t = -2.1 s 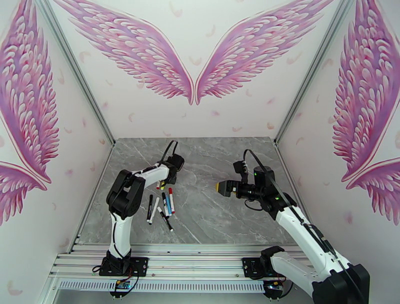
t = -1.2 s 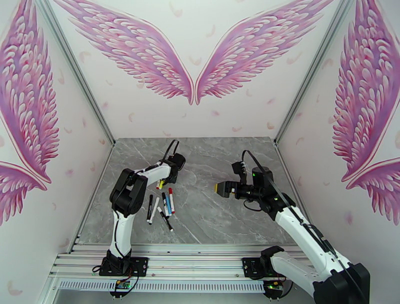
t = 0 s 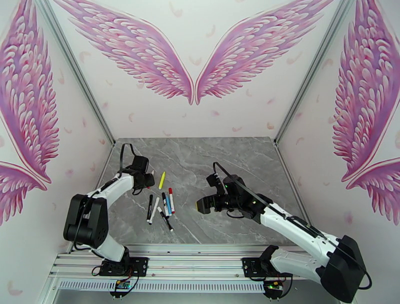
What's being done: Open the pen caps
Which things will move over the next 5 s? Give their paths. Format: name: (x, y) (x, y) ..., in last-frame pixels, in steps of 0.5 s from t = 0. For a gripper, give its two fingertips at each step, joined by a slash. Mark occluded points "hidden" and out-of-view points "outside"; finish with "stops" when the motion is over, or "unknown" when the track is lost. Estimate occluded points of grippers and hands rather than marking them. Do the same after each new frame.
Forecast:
black pen: (149, 208) (149, 208) (149, 208) (149, 208) (149, 208) (149, 208) (150, 207) (151, 205) (155, 202) (176, 194) (195, 197)
black pen cap: (151, 198) (151, 198) (151, 198) (151, 198) hidden hidden hidden hidden hidden (178, 182) (198, 185)
left gripper: (146, 181)/(154, 182) (150, 175)/(157, 176) (153, 176)/(160, 177) (157, 179)/(164, 181) (151, 201)/(158, 203) (146, 207)/(154, 208) (147, 206)/(154, 207) (149, 205)/(154, 206) (154, 203)/(158, 204) (174, 198)/(178, 200) (192, 201)/(196, 203)
right gripper: (196, 204)/(197, 208) (193, 202)/(194, 206) (192, 203)/(193, 207) (193, 205)/(194, 209) (196, 210)/(197, 214) (197, 211)/(198, 215) (196, 209)/(197, 214) (195, 208)/(196, 212) (194, 205)/(195, 209) (194, 192)/(194, 197) (197, 186)/(197, 191)

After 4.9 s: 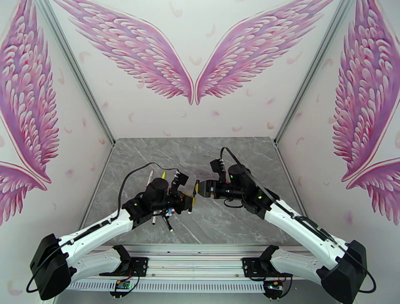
black pen: (193, 196) (201, 200) (202, 201) (200, 201) (200, 201) (202, 201) (204, 209) (197, 206) (189, 203) stops
black pen cap: (197, 185) (204, 188) (205, 189) (203, 188) (204, 189) (208, 188) (219, 177) hidden hidden hidden hidden
left gripper: (190, 201)/(194, 203) (199, 204)/(202, 206) (200, 205)/(204, 206) (203, 202)/(207, 204) (204, 203)/(207, 204) (206, 202)/(209, 204) (207, 210)/(211, 212) (200, 206)/(204, 208) (191, 203)/(195, 205) stops
right gripper: (196, 186)/(196, 191) (199, 186)/(199, 191) (201, 186)/(201, 191) (199, 186)/(199, 189) (201, 187)/(201, 189) (205, 186)/(205, 189) (216, 177)/(216, 179) (227, 175)/(227, 178) (232, 180)/(234, 182) (235, 182)/(238, 183) (234, 185)/(237, 186)

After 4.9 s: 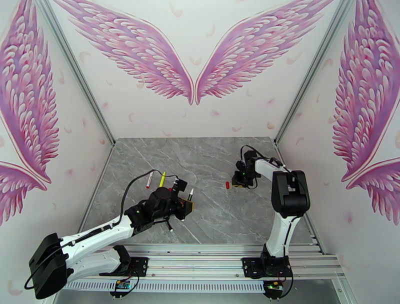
black pen: (188, 205) (188, 205) (188, 204) (186, 201) (181, 195) hidden hidden hidden (167, 177) (164, 178) (163, 179)
left gripper: (189, 205)/(193, 206) (189, 205)/(193, 206) (189, 205)/(193, 206) (187, 202)/(191, 203) (181, 195)/(184, 196) (174, 186)/(178, 188) (172, 183)/(176, 184) (169, 180)/(173, 180) (166, 178)/(170, 179) (163, 179)/(166, 180) (161, 180)/(165, 181)
right gripper: (234, 185)/(237, 186) (234, 186)/(237, 186) (233, 186)/(240, 186) (232, 184)/(239, 185) (224, 182)/(229, 185) (215, 186)/(217, 190) (214, 186)/(216, 191) stops

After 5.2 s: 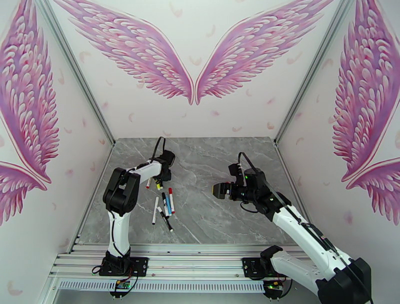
left gripper: (161, 180)/(164, 181) (161, 181)/(165, 181) (159, 182)/(164, 182) (157, 182)/(164, 183) (156, 184)/(164, 185) (156, 189)/(165, 190) (155, 196)/(162, 198) (157, 194)/(162, 197) (158, 191)/(162, 196) (157, 192)/(161, 198) (156, 193)/(160, 199)
right gripper: (212, 188)/(213, 193) (212, 188)/(213, 193) (212, 188)/(212, 193) (212, 189)/(212, 194) (210, 190)/(211, 195) (205, 191)/(206, 196) (195, 192)/(196, 197) (177, 186)/(179, 190) (161, 180)/(164, 184) (155, 180)/(159, 185) (153, 182)/(156, 186)

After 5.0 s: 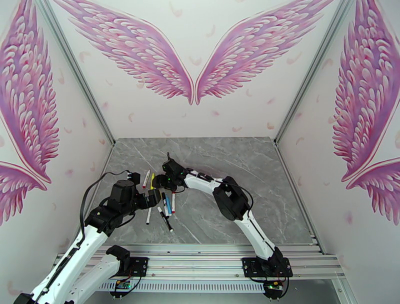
left gripper: (156, 193)/(160, 199) (157, 192)/(161, 196) (158, 182)/(164, 184) (160, 176)/(169, 178) (160, 178)/(168, 180) (159, 179)/(168, 181) (157, 180)/(165, 182) (153, 179)/(162, 181) (155, 179)/(163, 181) (152, 199)/(160, 200) (150, 206)/(159, 207)
right gripper: (153, 182)/(156, 186) (158, 182)/(160, 187) (176, 191)/(178, 196) (192, 201)/(194, 206) (195, 201)/(197, 206) (198, 201)/(199, 206) stops

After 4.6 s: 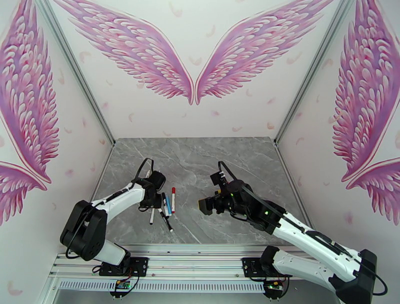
white pen: (153, 210) (153, 210) (154, 211) (174, 207) (195, 203) (202, 203) (203, 204) (203, 203) (204, 201) (205, 201) (206, 206)
white pen cap: hidden hidden hidden hidden (202, 190) (206, 191) (208, 192) (208, 191) (209, 189) (211, 188) (218, 178)
left gripper: (151, 204)/(159, 205) (150, 207)/(159, 208) (152, 208)/(157, 209) (173, 205)/(177, 206) (194, 201)/(198, 203) (202, 201)/(205, 203) (204, 203)/(208, 205) (206, 204)/(209, 206) (206, 203)/(210, 205) (208, 203)/(211, 205) (208, 208)/(212, 210)
right gripper: (198, 203)/(199, 208) (198, 203)/(199, 208) (198, 203)/(199, 208) (200, 196)/(200, 201) (202, 190)/(202, 195) (204, 188)/(203, 193) (205, 189)/(204, 192) (206, 188)/(205, 191) (206, 186)/(206, 189) (207, 185)/(207, 188) (215, 176)/(215, 179)

